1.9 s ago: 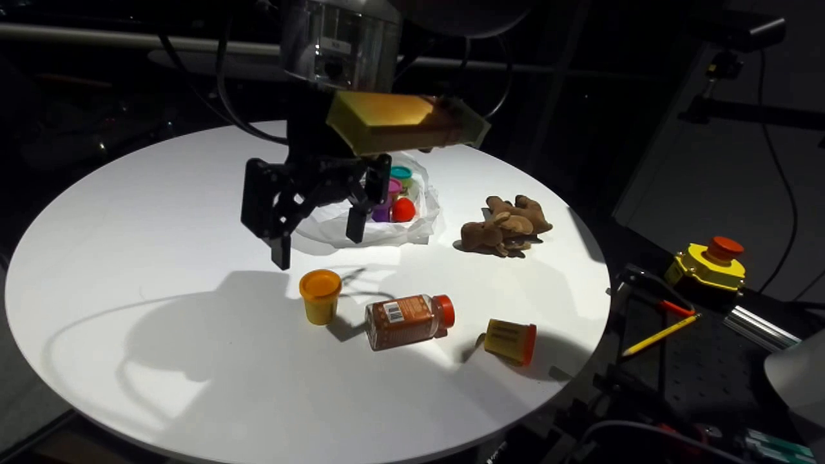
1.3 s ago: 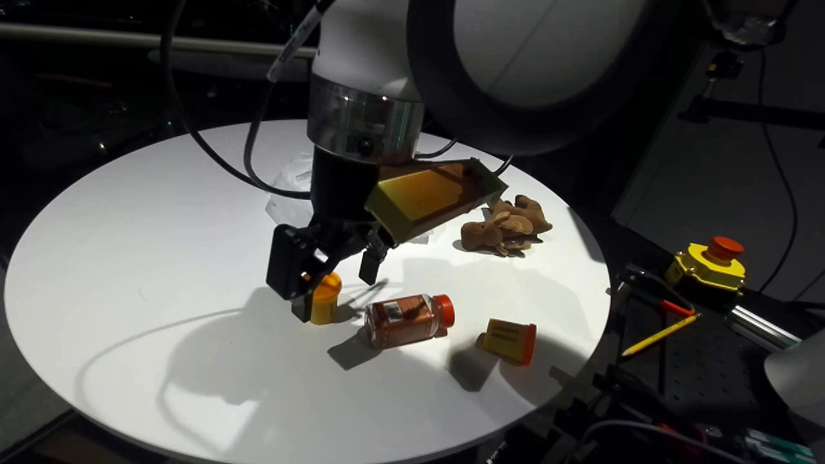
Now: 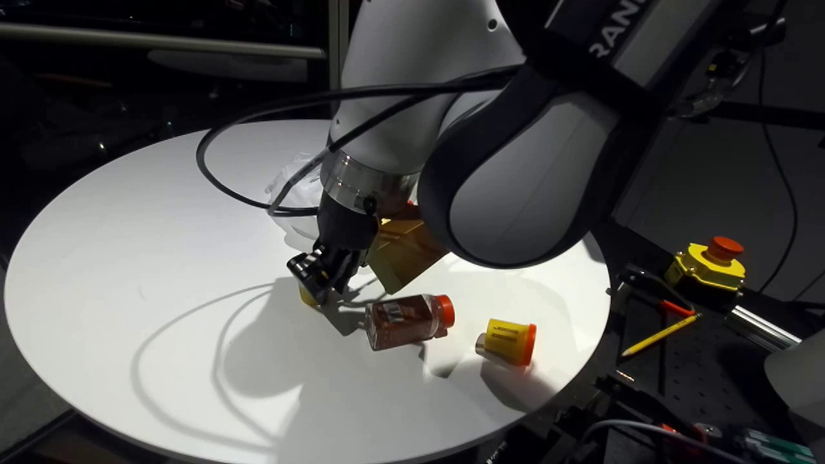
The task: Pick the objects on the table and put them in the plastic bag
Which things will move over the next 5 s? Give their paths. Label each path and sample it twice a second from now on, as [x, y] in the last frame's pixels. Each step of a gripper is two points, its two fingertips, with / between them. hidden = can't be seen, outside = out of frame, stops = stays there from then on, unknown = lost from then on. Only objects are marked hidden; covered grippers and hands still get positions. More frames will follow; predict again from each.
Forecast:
yellow tub with orange lid: [312, 284] [305, 271] [303, 271] [302, 270] [304, 264] [306, 199] [320, 172] [339, 194] stops
gripper: [337, 288]/[319, 300] [331, 273]/[322, 278] [343, 258]/[305, 280] [330, 249]/[275, 275] [313, 255]/[285, 268] [313, 185]/[285, 192] [332, 162]/[306, 166] [351, 188]/[323, 192] [350, 139]/[300, 140] [371, 112]/[316, 115] [438, 210]/[408, 238]

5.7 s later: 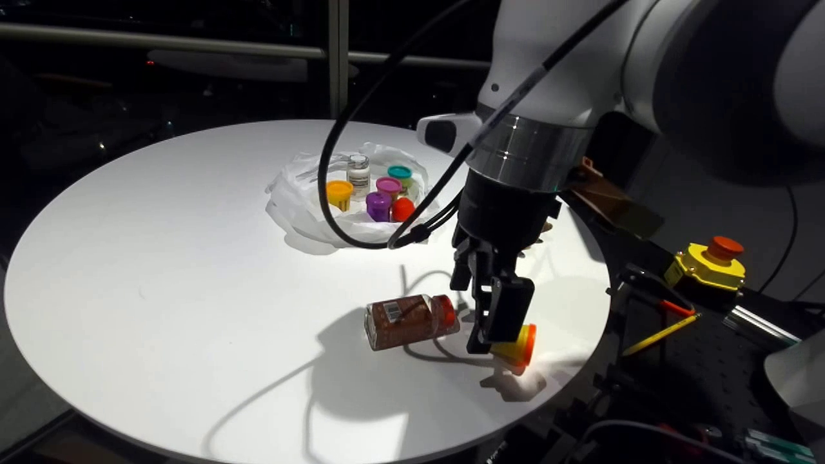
spice bottle with red cap: [409, 321] [409, 321] [409, 321] [397, 305] [365, 223] [344, 178] [330, 164] [320, 174] [316, 176] [328, 186] [334, 191]
gripper: [458, 289]/[477, 347] [426, 293]/[455, 352] [410, 284]/[433, 338] [397, 296]/[409, 328] [374, 220]/[370, 239] [357, 176]/[343, 189] [341, 154]/[320, 160] [332, 175]/[308, 175] [330, 183]/[306, 180] [350, 185]/[326, 184] [349, 170]/[303, 166]

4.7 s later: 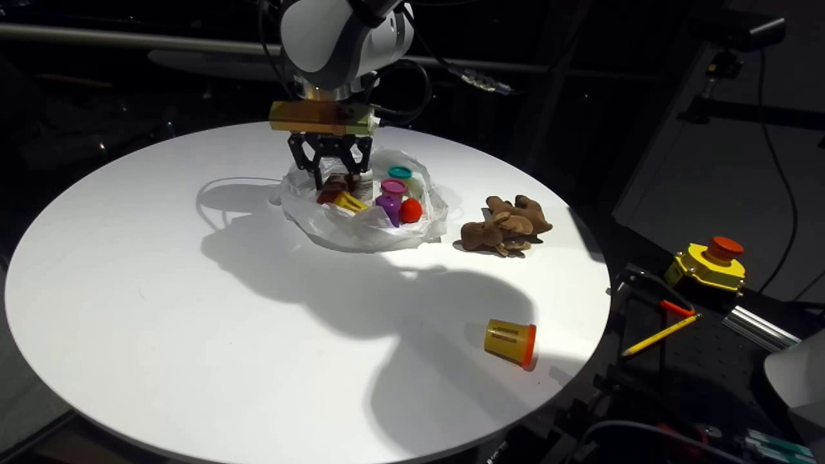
gripper: [353, 187]/[324, 186] [347, 150]/[298, 146] [386, 115]/[335, 114] [466, 166]/[428, 178] [507, 186]/[476, 202] [508, 188]/[476, 205] [538, 200]/[513, 225] [551, 230]/[527, 257] [512, 282]/[497, 332] [511, 308]/[507, 367] [522, 305]/[521, 359]

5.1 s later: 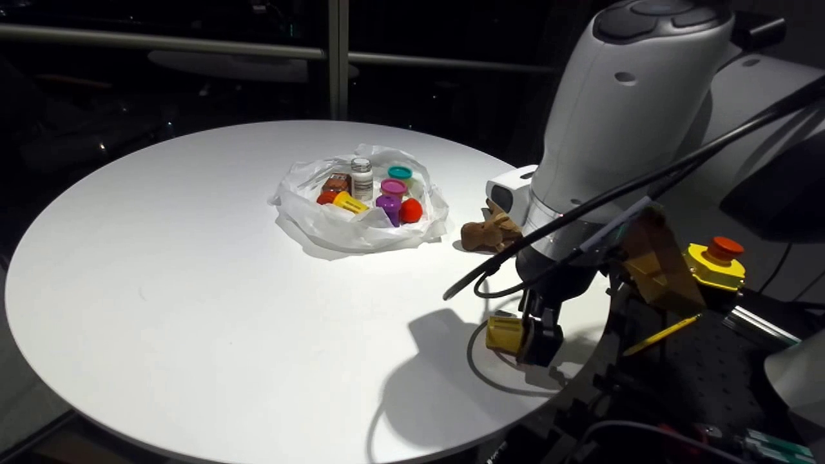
yellow tub with red lid: [512, 335] [508, 323] [468, 264] [426, 212] [394, 182] [378, 187] [369, 195] stops
gripper: [523, 310]/[523, 359] [524, 321]/[522, 352] [497, 279]/[487, 303] [431, 190]/[409, 203] [405, 183]/[381, 190] [392, 174]/[362, 176] [423, 134]/[375, 135] [507, 142]/[460, 151] [547, 206]/[501, 211] [532, 219]/[488, 215] [527, 229]/[497, 225]

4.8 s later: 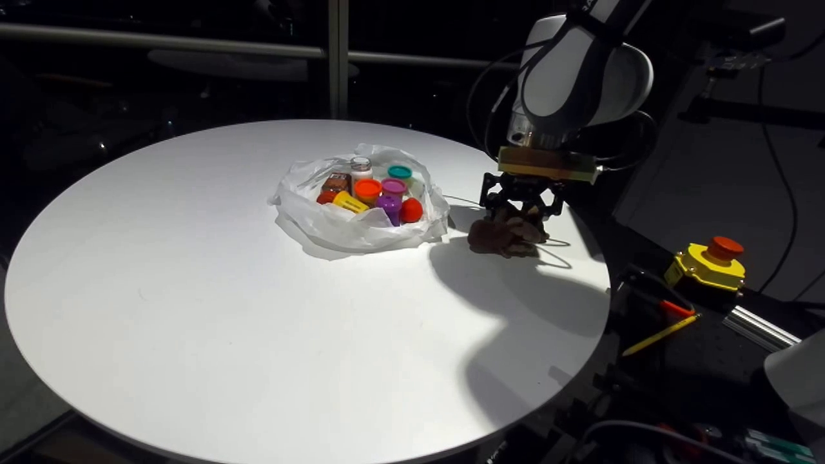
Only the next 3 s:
brown plush toy: [509, 229] [495, 200] [451, 119] [419, 149] [387, 179] [374, 183] [366, 186]
gripper: [533, 230]/[493, 226] [512, 201]/[496, 198] [467, 117]/[457, 115] [413, 138]/[403, 136] [408, 177]/[399, 176] [402, 166]/[372, 160] [400, 113]/[346, 101]

